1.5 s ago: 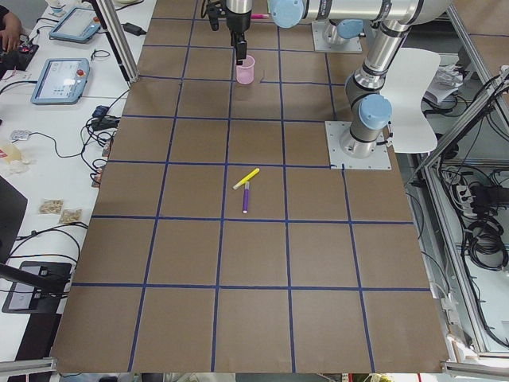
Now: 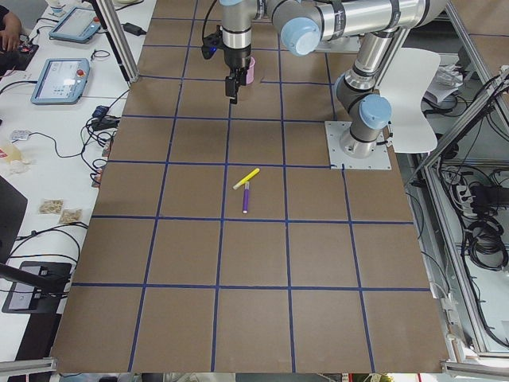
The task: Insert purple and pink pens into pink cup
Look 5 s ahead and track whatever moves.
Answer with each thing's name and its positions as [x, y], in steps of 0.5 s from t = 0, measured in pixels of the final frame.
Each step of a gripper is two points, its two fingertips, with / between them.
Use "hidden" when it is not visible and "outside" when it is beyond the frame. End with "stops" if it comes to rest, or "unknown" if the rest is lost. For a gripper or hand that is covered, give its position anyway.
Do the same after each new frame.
pink pen: hidden hidden [257, 16] [257, 16] [257, 16] [255, 13] [253, 9] [249, 3] [239, 7] [236, 19] [238, 36]
robot's left gripper: [234, 103]/[243, 86] [229, 152]/[249, 136] [227, 188]/[252, 179] [227, 202]/[250, 200] [232, 210]/[253, 208] [235, 208]/[254, 206] [237, 207]/[254, 206] [243, 207]/[248, 207] [244, 207]/[246, 206] [243, 203]/[245, 203] [238, 182]/[240, 182]
robot's right gripper: [250, 13]/[248, 4] [252, 20]/[250, 11] [253, 21]/[251, 14] [251, 21]/[250, 16] [251, 20]/[250, 17] [252, 19]/[251, 16] [252, 17]/[252, 16] [243, 7]/[243, 5] [231, 6]/[230, 4] [228, 21]/[227, 19] [233, 37]/[232, 35]

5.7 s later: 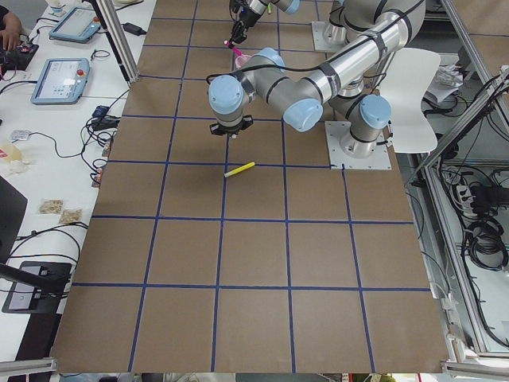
purple pen: [234, 134] [237, 107] [240, 80] [239, 64] [241, 58] [245, 59] [247, 62] [247, 65] [247, 68] stops
pink pen: [236, 51] [239, 58] [242, 64] stops
robot's left gripper: [233, 134]/[235, 133] [236, 103]/[238, 102] [240, 80]/[242, 79] [237, 65]/[239, 64] [242, 58]/[243, 58] [246, 59]/[248, 58] [250, 63]/[251, 62] [250, 64]/[251, 63] [248, 66]/[251, 65] [239, 61]/[253, 58] [230, 48]/[245, 45]
robot's right gripper: [230, 49]/[230, 47] [233, 53]/[232, 49] [224, 44]/[224, 34] [220, 21]/[219, 10] [226, 4]/outside [229, 1]/outside stops

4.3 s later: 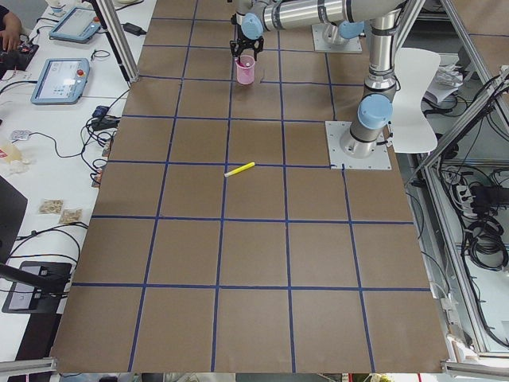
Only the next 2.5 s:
robot's left gripper: [242, 65]/[254, 62] [232, 52]/[247, 49] [229, 48]/[242, 42] [236, 56]/[244, 46] [237, 56]/[238, 42] [236, 55]/[233, 37]
robot's right gripper: [231, 4]/outside [231, 3]/outside outside outside stops

